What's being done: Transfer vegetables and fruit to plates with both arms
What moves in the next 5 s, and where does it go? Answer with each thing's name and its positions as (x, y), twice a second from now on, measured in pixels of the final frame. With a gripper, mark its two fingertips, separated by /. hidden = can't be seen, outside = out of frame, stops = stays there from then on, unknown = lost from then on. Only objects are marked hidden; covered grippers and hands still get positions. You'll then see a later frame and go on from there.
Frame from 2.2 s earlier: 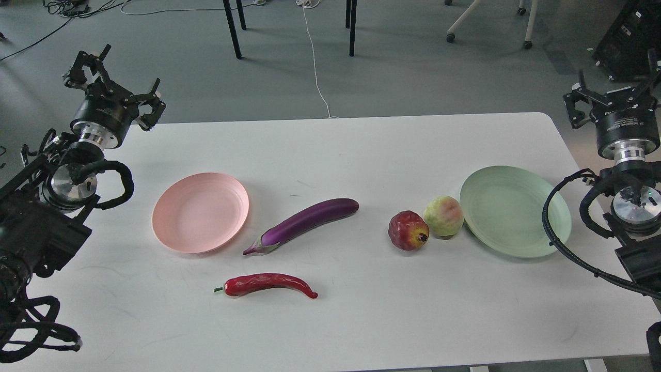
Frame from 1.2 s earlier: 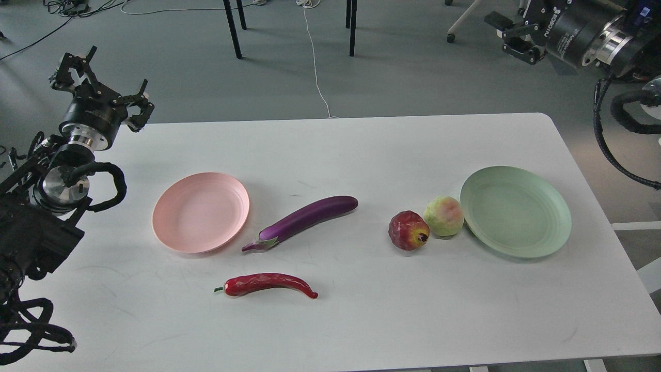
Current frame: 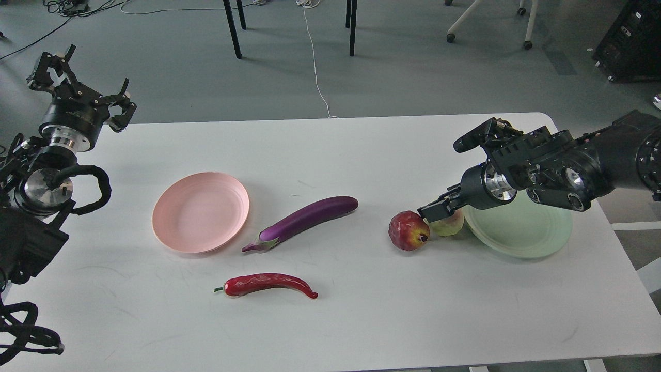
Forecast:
yellow-green peach: (445, 217) (444, 210) (470, 187) (500, 175) (511, 184) (522, 193) (523, 193) hidden (523, 193) stops
red pomegranate: (408, 230) (406, 231) (407, 231) (407, 231) (407, 231) (407, 231) (407, 231) (403, 234) (421, 205) (454, 203) (488, 218)
robot's left gripper: (75, 49)/(125, 78) (74, 53)/(124, 82) (59, 49)/(111, 78) (58, 48)/(110, 78) (61, 49)/(112, 79) (55, 47)/(107, 76) (40, 41)/(94, 71) (32, 41)/(87, 71) (18, 37)/(75, 68) (1, 26)/(61, 59) (8, 14)/(68, 48)
robot's right gripper: (422, 213)/(450, 194) (427, 221)/(448, 207) (446, 175)/(464, 166) (508, 193)/(533, 186) (506, 188)/(541, 180) (437, 178)/(468, 169) (388, 230)/(416, 209) (392, 241)/(414, 221) (403, 213)/(417, 200) (489, 206)/(511, 196) (483, 216)/(513, 204)

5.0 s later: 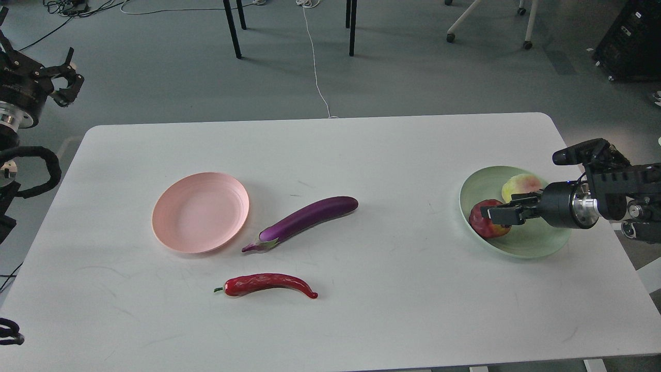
red chili pepper: (265, 283) (265, 283) (265, 283) (265, 283) (265, 281) (265, 279) (252, 256) (209, 204) (199, 203) stops
robot's left gripper: (8, 12)/(68, 47) outside/(52, 7) (152, 13)/(153, 55) (277, 243)/(253, 220) (287, 309)/(272, 274) (277, 297)/(264, 273) (266, 284)/(263, 279) (209, 214)/(203, 207) (199, 204)/(176, 187) (261, 190)/(240, 168) (309, 231)/(296, 211)
robot's right gripper: (483, 214)/(513, 202) (472, 55)/(500, 64) (554, 16)/(540, 57) (629, 32)/(574, 67) (609, 50)/(554, 83) (612, 49)/(557, 82) (633, 40)/(575, 73) (643, 37)/(583, 69) (643, 38)/(584, 70) (644, 43)/(585, 75) outside/(603, 69)

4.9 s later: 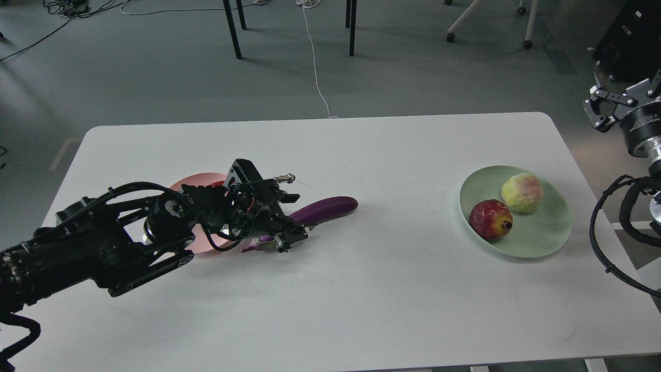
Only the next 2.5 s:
purple eggplant: (304, 220) (306, 222) (278, 185) (214, 204) (208, 202) (208, 204)
robot's left gripper: (312, 229)/(296, 205) (298, 233)/(295, 229) (269, 197)/(266, 192) (212, 223)/(197, 206) (219, 176)/(189, 154) (183, 53)/(174, 84)
robot's right gripper: outside/(600, 69) outside/(608, 63) outside/(612, 52) outside/(621, 65) outside/(632, 62) outside/(657, 25)

